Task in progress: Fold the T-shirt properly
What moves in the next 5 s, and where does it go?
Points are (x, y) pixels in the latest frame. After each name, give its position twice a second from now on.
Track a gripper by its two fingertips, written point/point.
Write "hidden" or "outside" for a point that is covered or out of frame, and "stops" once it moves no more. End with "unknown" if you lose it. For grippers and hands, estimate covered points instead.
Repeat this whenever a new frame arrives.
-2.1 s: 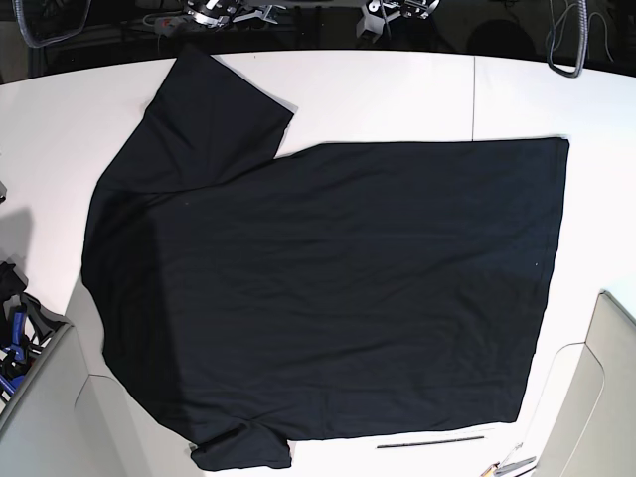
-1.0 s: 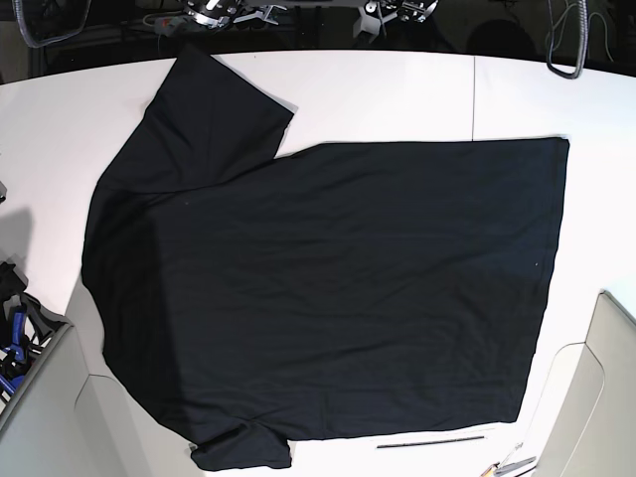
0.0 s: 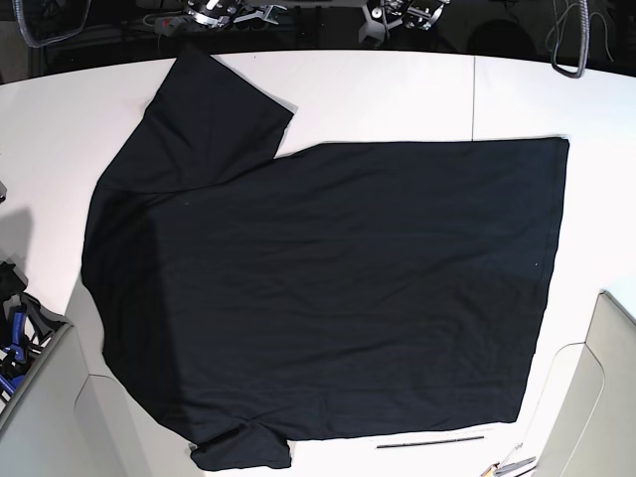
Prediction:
robot's left gripper: outside outside outside outside outside (509, 5)/(501, 2) (563, 52)/(532, 43) (598, 122)/(558, 116) (608, 135)/(573, 136) (599, 146)/(570, 152) (576, 153)/(546, 156)
robot's right gripper: outside outside outside outside outside (126, 93)/(126, 93) (75, 125)/(54, 133) (86, 103)/(63, 105) (128, 102)/(107, 100) (176, 106)/(154, 106) (187, 107)/(165, 109)

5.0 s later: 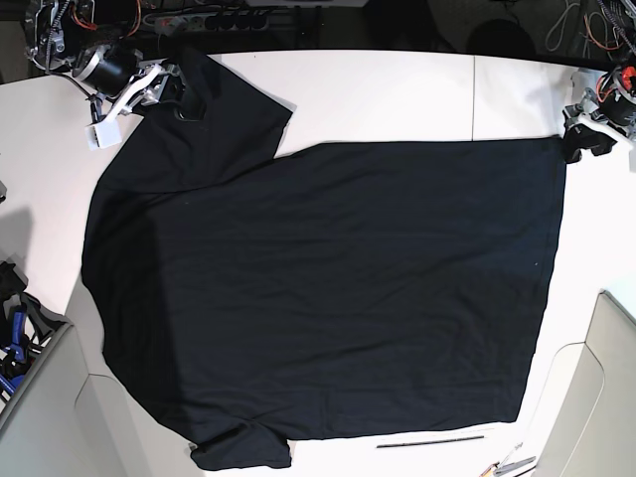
black T-shirt: (308, 276) (308, 276) (308, 276) (311, 269) (315, 259) (313, 289) (314, 313) (313, 317) stops
robot's left gripper: (576, 153)/(546, 156) (555, 150)/(526, 150) (538, 149)/(536, 149) (557, 147)/(555, 147) (584, 161)/(582, 160) (585, 224)/(583, 223) (562, 268)/(560, 268) (559, 269)/(557, 269) (557, 252)/(545, 252) (583, 246)/(568, 249) (565, 227)/(543, 232)
robot's right gripper: (187, 107)/(165, 109) (195, 108)/(173, 109) (188, 117)/(188, 117) (177, 95)/(176, 95) (150, 105)/(149, 105) (118, 211)/(117, 211) (127, 288)/(127, 288) (162, 303)/(161, 303) (187, 283)/(167, 282) (90, 255)/(74, 247) (69, 222)/(54, 211)

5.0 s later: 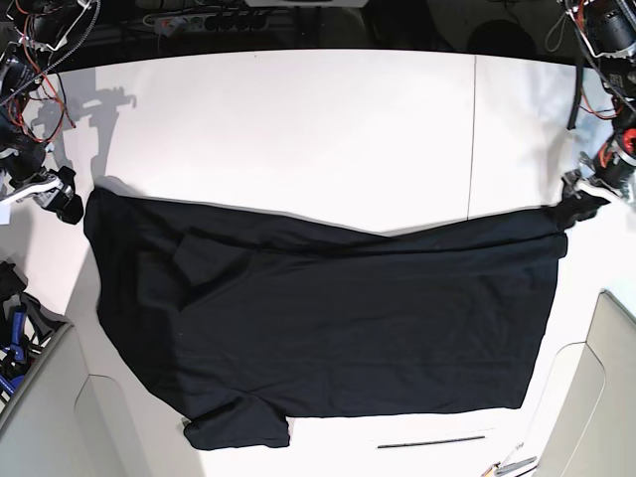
black T-shirt: (313, 318) (315, 319) (316, 319) (307, 286) (300, 239) (296, 209) (293, 200) stops
robot's left gripper: (565, 227)/(543, 232) (549, 232)/(524, 237) (541, 246)/(539, 247) (533, 207)/(531, 207) (554, 145)/(552, 145) (553, 125)/(551, 124) (571, 119)/(555, 118) outside/(624, 181) (604, 253)/(584, 256) (551, 282)/(533, 289) (509, 291)/(491, 297)
robot's right gripper: (69, 222)/(54, 211) (118, 234)/(97, 225) (122, 236)/(119, 236) (102, 191)/(100, 191) (87, 147)/(85, 147) (70, 122)/(68, 121) (61, 124)/(39, 116) outside (62, 312)/(44, 295) (64, 293)/(47, 274) (96, 302)/(80, 283)

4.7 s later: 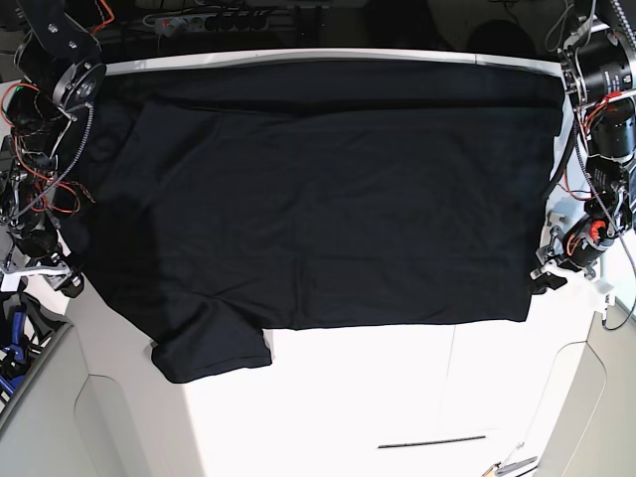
black T-shirt: (293, 199) (300, 199) (300, 192) (295, 181) (292, 169) (292, 157) (292, 157) (292, 157) (299, 153) (303, 149) (299, 137)
robot's left gripper: (533, 285)/(515, 291) (509, 292)/(491, 298) (501, 294)/(499, 295) (511, 306)/(510, 306) (528, 255)/(526, 255) (510, 211)/(509, 210) (505, 207)/(503, 207) (505, 207)/(503, 207) (505, 208)/(503, 207) (520, 213)/(518, 212) (541, 186)/(539, 185)
robot's right gripper: (69, 293)/(52, 274) (125, 307)/(107, 291) (137, 299)/(136, 298) (126, 308)/(125, 307) (89, 266)/(87, 265) (95, 206)/(85, 204) (54, 268)/(36, 260) (125, 273)/(107, 266) (167, 273)/(166, 273) (140, 282)/(139, 282) (91, 207)/(90, 206)

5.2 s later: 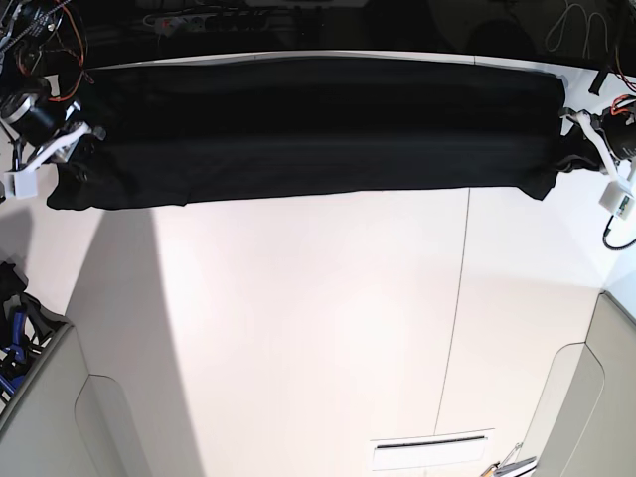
black T-shirt: (296, 130) (296, 130) (296, 130) (296, 130) (296, 131) (296, 131) (305, 142) (313, 152) (259, 143) (250, 140) (250, 140)
robot's left gripper: (541, 168)/(539, 167) (541, 163)/(522, 154) (583, 174)/(555, 168) (566, 144)/(540, 141) (547, 134)/(524, 133) (518, 140)/(498, 137) (522, 173)/(519, 173) (516, 223)/(512, 221) (341, 163)/(337, 159) (307, 162)/(283, 139) (296, 156)/(274, 133)
robot's right gripper: (91, 180)/(89, 180) (95, 165)/(78, 162) (18, 173)/(5, 166) (88, 165)/(87, 164) (104, 157)/(104, 157) (111, 161)/(111, 161) (68, 185)/(67, 185) (44, 184)/(43, 184) (43, 183)/(43, 182) (55, 169)/(33, 159) (86, 142)/(68, 131)

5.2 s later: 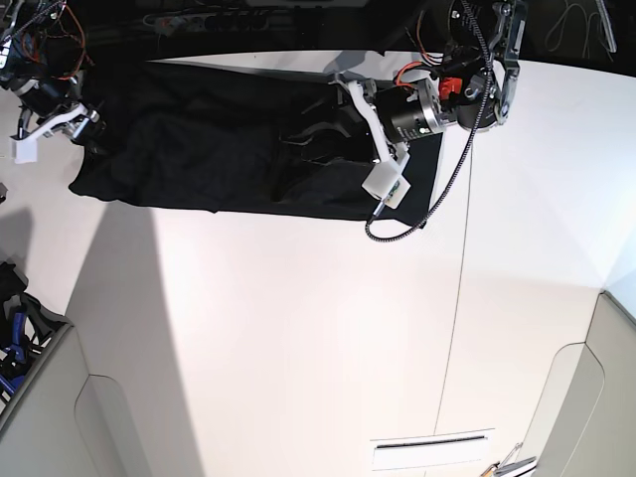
black T-shirt: (250, 140) (253, 141) (193, 153) (179, 173) (227, 168) (247, 165) (250, 159) (252, 152) (260, 154) (282, 174) (286, 172)
robot's left gripper: (296, 156)/(274, 133) (305, 171)/(283, 147) (327, 171)/(302, 145) (385, 179)/(358, 158) (392, 173)/(365, 154) (465, 191)/(439, 179) (439, 161)/(421, 149) (274, 97)/(268, 89) (282, 125)/(275, 120) (365, 228)/(357, 224) (398, 235)/(390, 229)
robot's right gripper: (112, 146)/(93, 137) (121, 140)/(120, 139) (50, 168)/(48, 167) (31, 221)/(29, 221) (214, 190)/(211, 191) (338, 132)/(313, 149) (309, 205)/(279, 224) (189, 283)/(189, 283) (190, 252)/(190, 252) (201, 204)/(201, 204) (185, 203)/(185, 203)

